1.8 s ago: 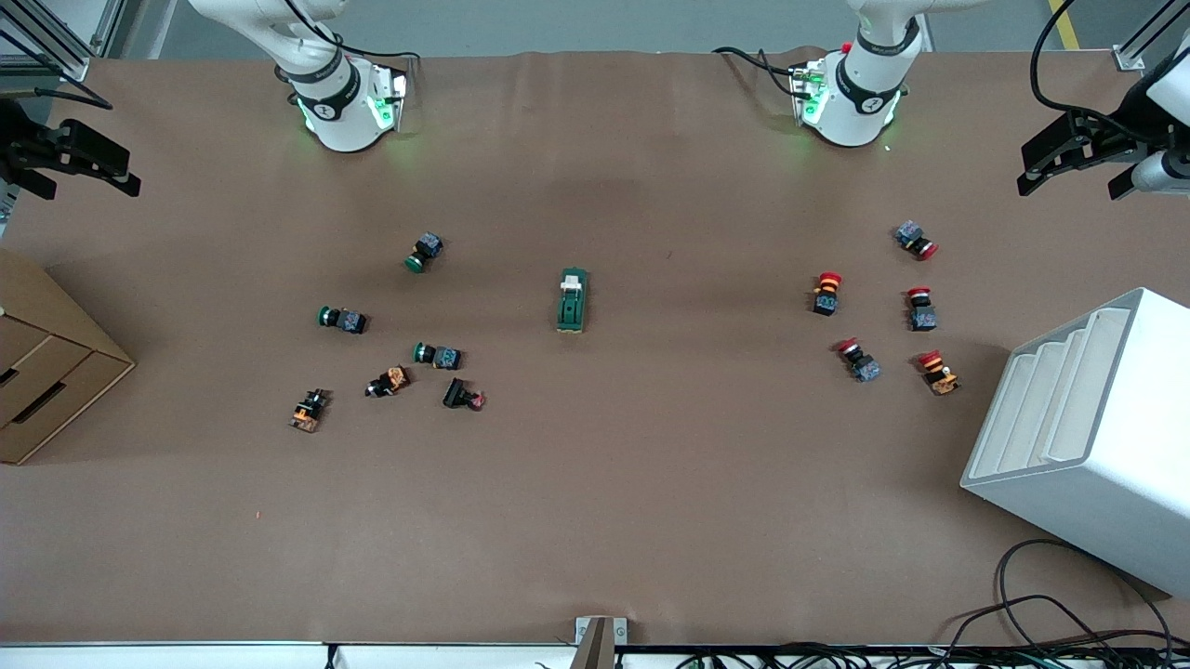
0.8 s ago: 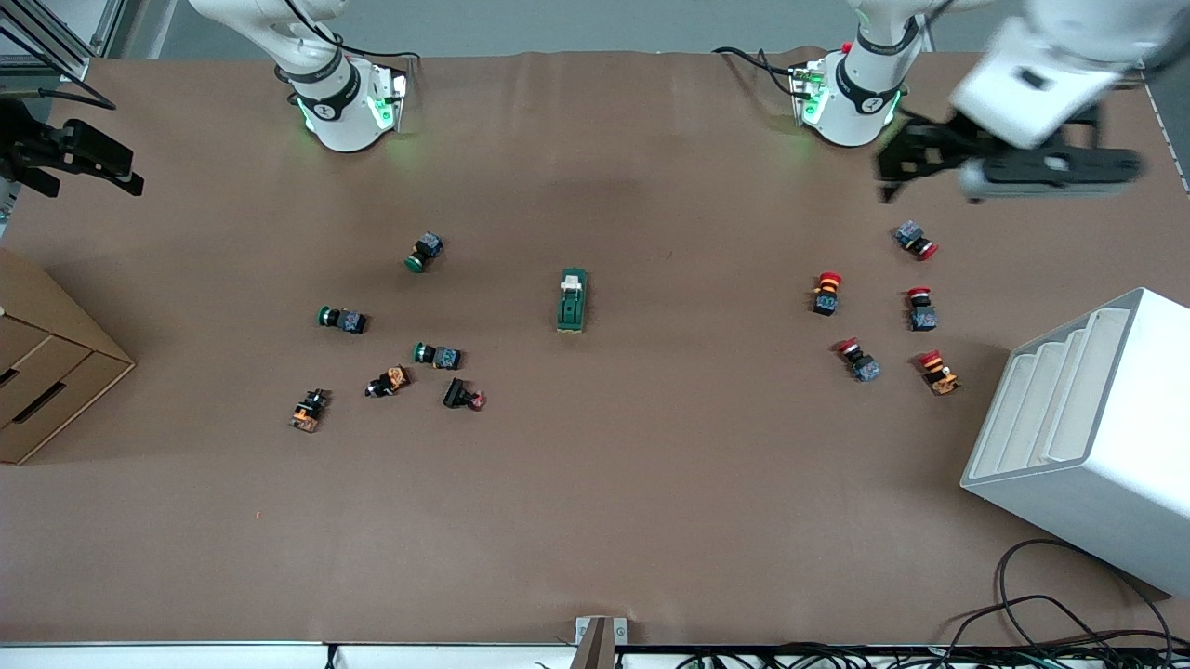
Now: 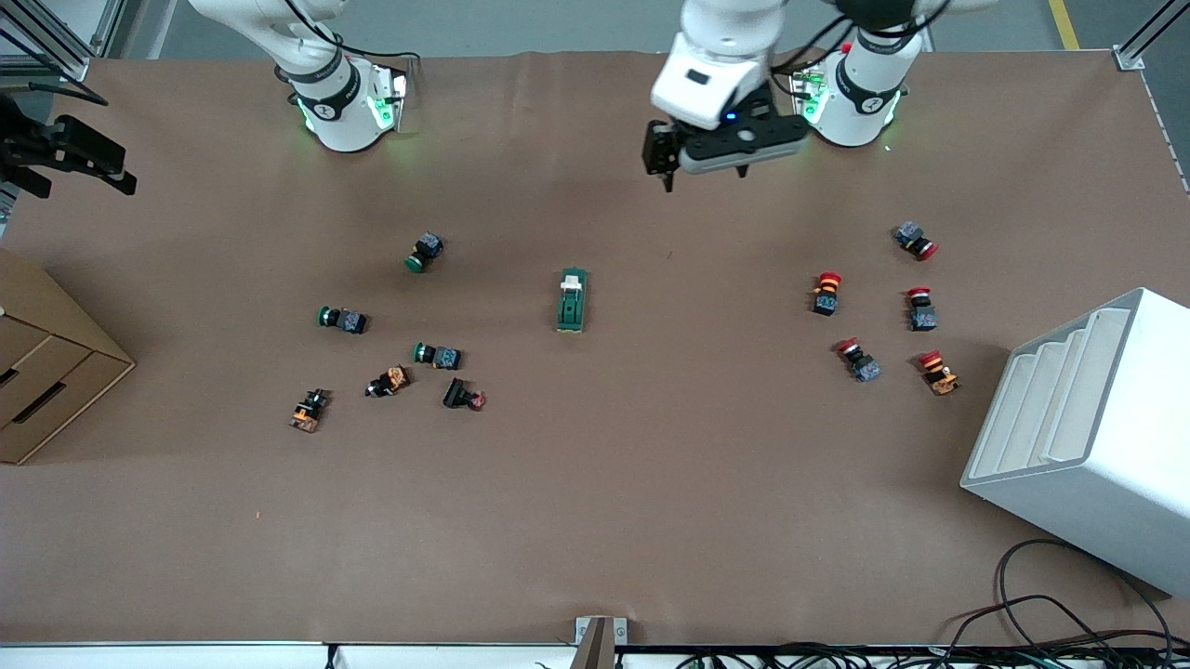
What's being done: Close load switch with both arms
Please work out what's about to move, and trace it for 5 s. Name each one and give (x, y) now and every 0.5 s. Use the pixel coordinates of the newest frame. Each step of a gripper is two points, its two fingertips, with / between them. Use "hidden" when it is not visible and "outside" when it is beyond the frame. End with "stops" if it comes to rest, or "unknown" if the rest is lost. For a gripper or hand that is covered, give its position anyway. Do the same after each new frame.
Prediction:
robot's left gripper: (667, 186)/(734, 172) (615, 192)/(674, 177) (598, 223)/(650, 208) (586, 242)/(633, 230) (579, 241)/(626, 232) (565, 252)/(613, 249) (557, 252)/(604, 249) (559, 259)/(604, 256) stops
robot's right gripper: (51, 191)/(131, 188) (54, 215)/(132, 212) (36, 219)/(117, 217) (161, 223)/(226, 243) (289, 237)/(342, 269) (384, 254)/(427, 291) (437, 280)/(469, 322) (502, 282)/(530, 322) (542, 271)/(574, 306) (561, 265)/(594, 296) (567, 266)/(600, 295)

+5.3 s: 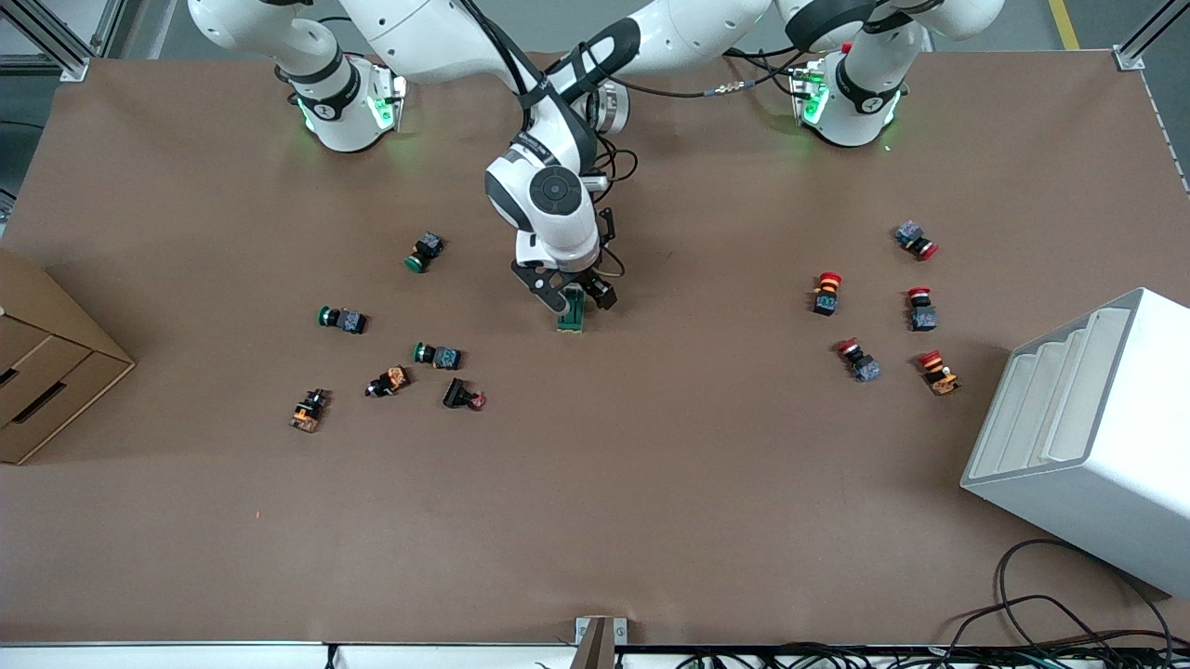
robot's left gripper: (554, 264)/(598, 263) (554, 264)/(599, 263) (554, 264)/(598, 263) (553, 268)/(597, 266) (552, 268)/(596, 267) (552, 268)/(596, 267) (552, 269)/(596, 268) (551, 270)/(595, 268) (541, 275)/(586, 272) (526, 283)/(574, 274) (537, 295)/(589, 280)
robot's right gripper: (569, 274)/(601, 303) (573, 276)/(605, 305) (573, 294)/(604, 325) (568, 307)/(599, 339) (569, 319)/(600, 351) (569, 322)/(600, 354) (568, 328)/(599, 359) (524, 358)/(561, 388) (376, 365)/(428, 382) (185, 335)/(251, 336) (93, 291)/(165, 295)

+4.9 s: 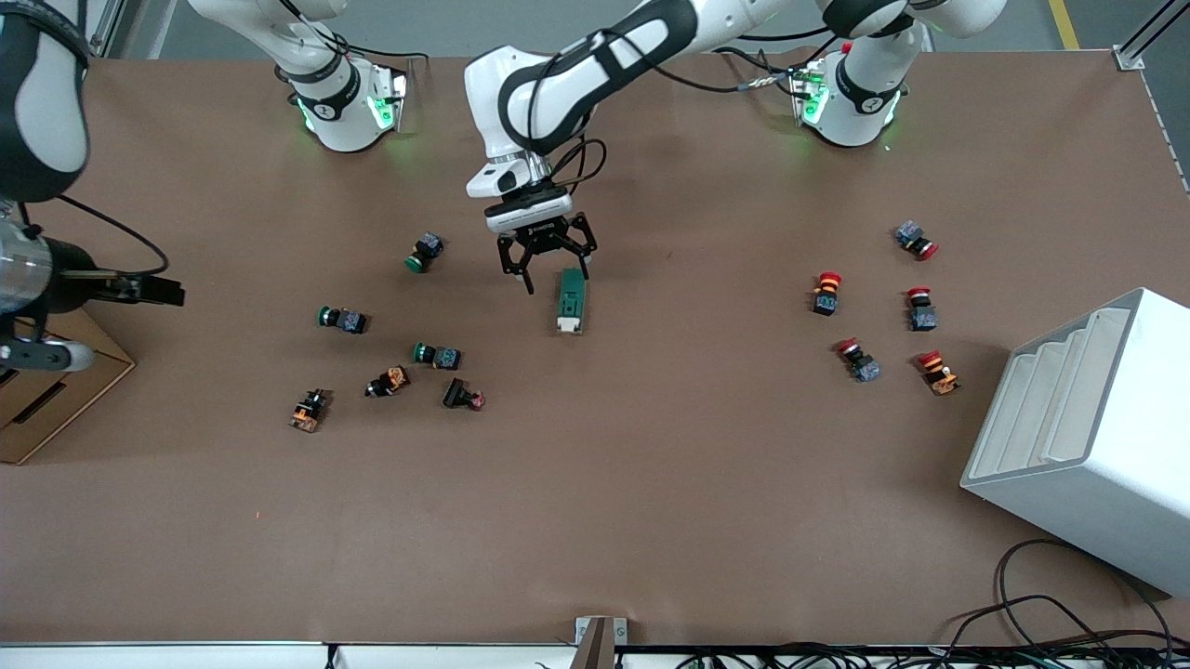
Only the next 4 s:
robot's left gripper: (534, 293)/(584, 279) (567, 303)/(625, 288) (657, 317)/(729, 308) (811, 308)/(889, 302) (974, 270)/(1062, 265) (1036, 245)/(1126, 250) (1042, 224)/(1129, 222) (1041, 217)/(1127, 213) (1023, 204)/(1108, 201)
robot's right gripper: (107, 292)/(179, 297) (80, 289)/(151, 293) (86, 281)/(157, 283) (57, 247)/(133, 250) (61, 209)/(137, 211) (67, 183)/(141, 185) stops

